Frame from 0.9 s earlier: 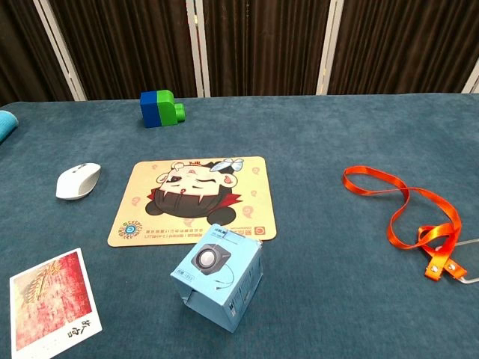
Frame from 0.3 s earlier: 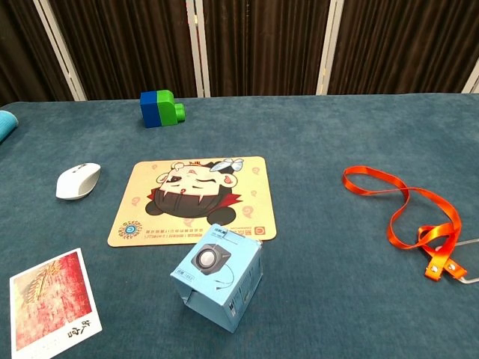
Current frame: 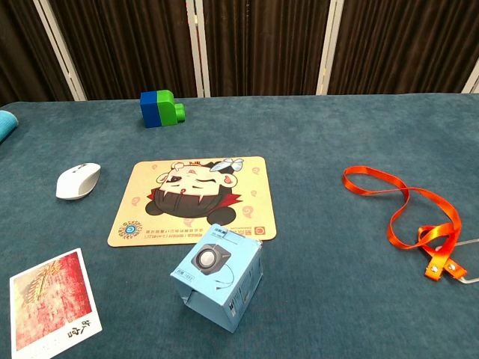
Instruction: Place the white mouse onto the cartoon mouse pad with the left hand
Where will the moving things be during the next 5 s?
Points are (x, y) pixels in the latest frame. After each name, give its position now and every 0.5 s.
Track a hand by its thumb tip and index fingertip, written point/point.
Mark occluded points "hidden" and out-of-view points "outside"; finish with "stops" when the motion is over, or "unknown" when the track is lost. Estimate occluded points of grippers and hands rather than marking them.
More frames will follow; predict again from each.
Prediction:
left robot hand: outside outside (0, 127)/(21, 84) (3, 149)/(65, 116) (22, 163)/(95, 142) (34, 171)/(105, 159) (33, 172)/(104, 156) (42, 178)/(112, 161) (52, 182)/(118, 167) (56, 185)/(103, 172) (60, 182)/(101, 169)

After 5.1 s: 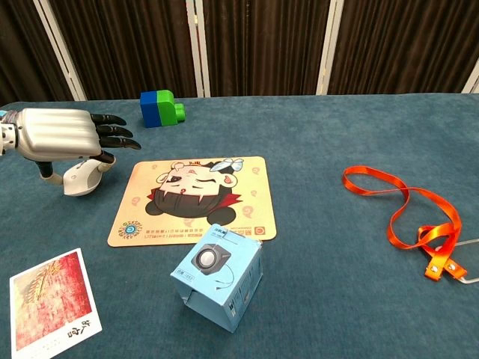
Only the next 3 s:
white computer mouse: (82, 177) (118, 160) (158, 179) (184, 189) (195, 189) stops
left robot hand: (61, 182)/(101, 168) (96, 164)/(136, 151) (137, 178)/(176, 171) (162, 189)/(203, 187) (174, 186)/(257, 172) (150, 155)/(237, 114) (0, 120)/(60, 73)

